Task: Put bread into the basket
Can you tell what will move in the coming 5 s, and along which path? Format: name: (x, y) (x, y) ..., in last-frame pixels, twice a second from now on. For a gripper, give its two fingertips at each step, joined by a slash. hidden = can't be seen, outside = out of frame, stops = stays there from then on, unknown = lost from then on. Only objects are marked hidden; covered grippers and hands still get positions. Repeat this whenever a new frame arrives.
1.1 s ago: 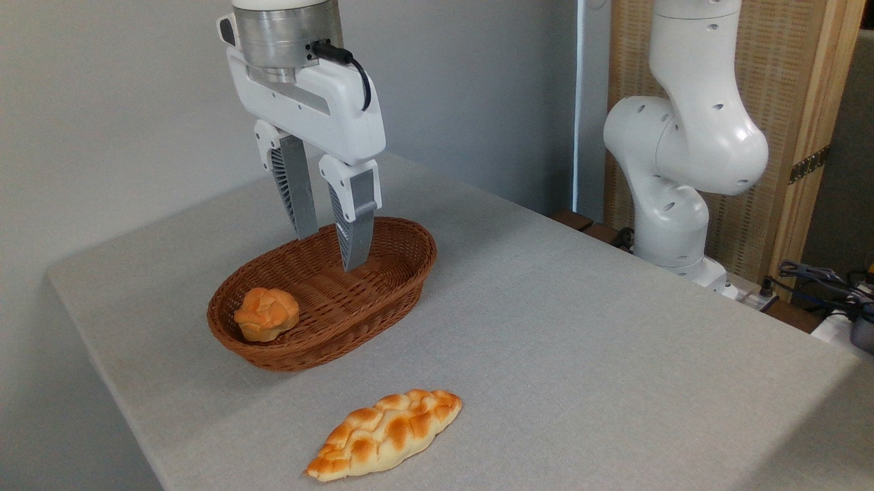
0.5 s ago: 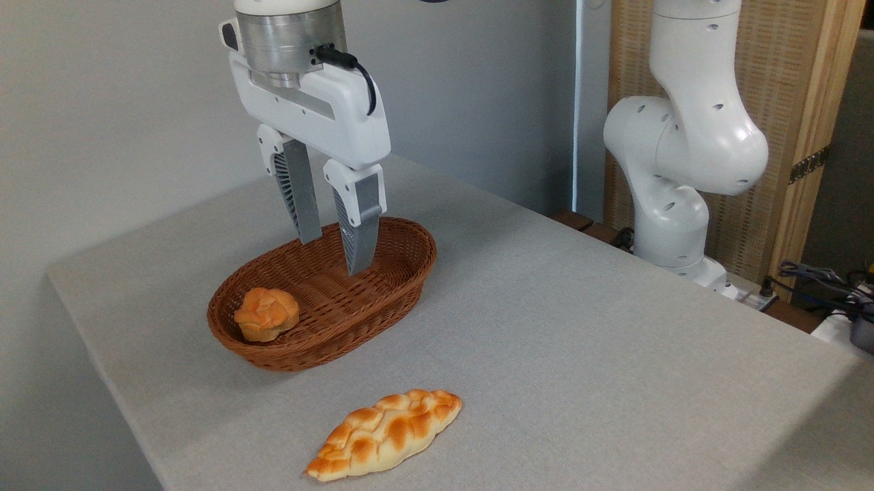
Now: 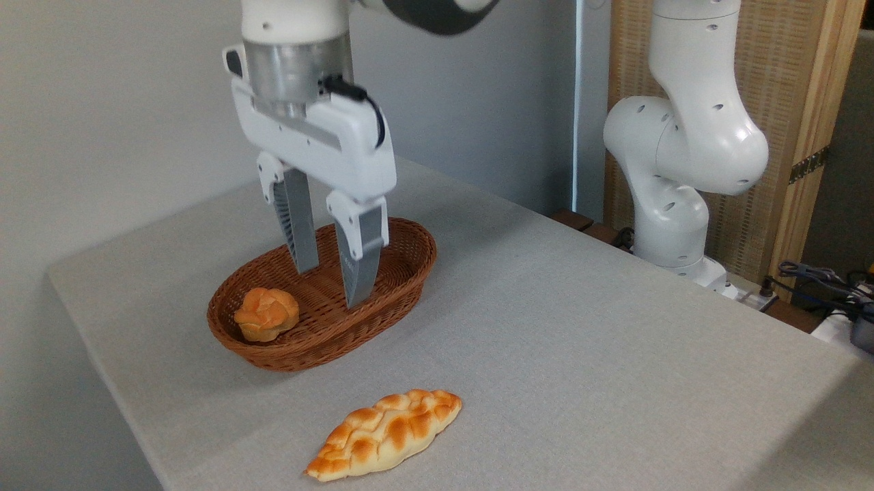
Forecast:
long braided bread loaf: (384, 434) (384, 434) (382, 433) (379, 432) (377, 435) (366, 351) (358, 302) (351, 266) (354, 262) (364, 284) (369, 295)
white gripper with gray fingers: (309, 270)/(358, 303) (350, 352)/(391, 395) (366, 403)/(405, 453) (366, 420)/(399, 466) (365, 426)/(390, 457) (353, 340)/(377, 365) (345, 291)/(367, 314) (340, 258)/(358, 279) (342, 254)/(361, 276) (341, 253)/(366, 280) (328, 240)/(360, 270)

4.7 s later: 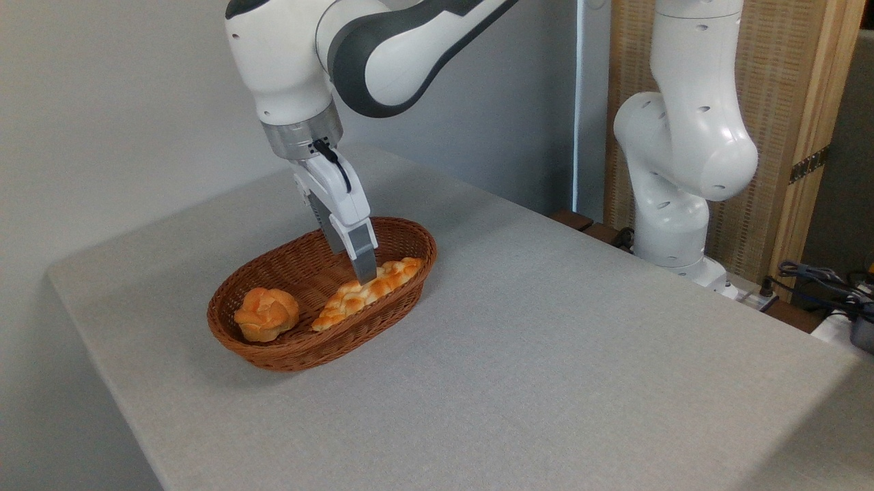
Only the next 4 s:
white gripper with gray fingers: (340, 252)/(367, 281) (320, 232)/(355, 263) (309, 237)/(354, 269) (312, 241)/(358, 273) (314, 245)/(362, 276) (317, 248)/(365, 280) stops

